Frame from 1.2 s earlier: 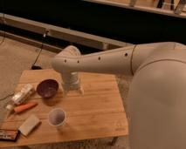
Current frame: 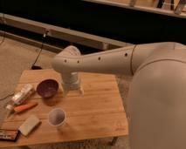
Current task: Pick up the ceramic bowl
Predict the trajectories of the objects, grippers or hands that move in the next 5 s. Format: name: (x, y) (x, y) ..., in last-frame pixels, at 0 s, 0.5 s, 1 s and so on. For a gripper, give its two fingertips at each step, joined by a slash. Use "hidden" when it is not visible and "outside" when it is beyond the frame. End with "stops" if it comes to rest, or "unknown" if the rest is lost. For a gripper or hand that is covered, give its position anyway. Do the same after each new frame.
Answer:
robot's right gripper: (66, 98)/(84, 97) (66, 98)/(84, 97) (66, 98)/(84, 97) (65, 98)/(84, 96) (65, 98)/(84, 96) (65, 98)/(84, 96) (65, 98)/(84, 96) (65, 98)/(84, 96) (66, 98)/(84, 96) (55, 90)/(73, 87) (48, 83)/(65, 80)

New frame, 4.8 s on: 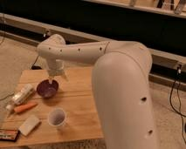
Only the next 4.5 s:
purple ceramic bowl: (48, 89) (48, 89) (48, 89) (48, 89) (47, 89) (43, 89) (44, 88) (43, 87) (42, 83) (40, 82)
robot's right gripper: (50, 84)/(68, 81) (46, 83)/(63, 81) (48, 86)/(64, 84) (49, 90)/(65, 88) (48, 91)/(61, 90) (53, 89)/(56, 89) (54, 88)/(55, 88) (53, 85)/(54, 85) (52, 81)/(53, 81) (51, 80)/(52, 80)

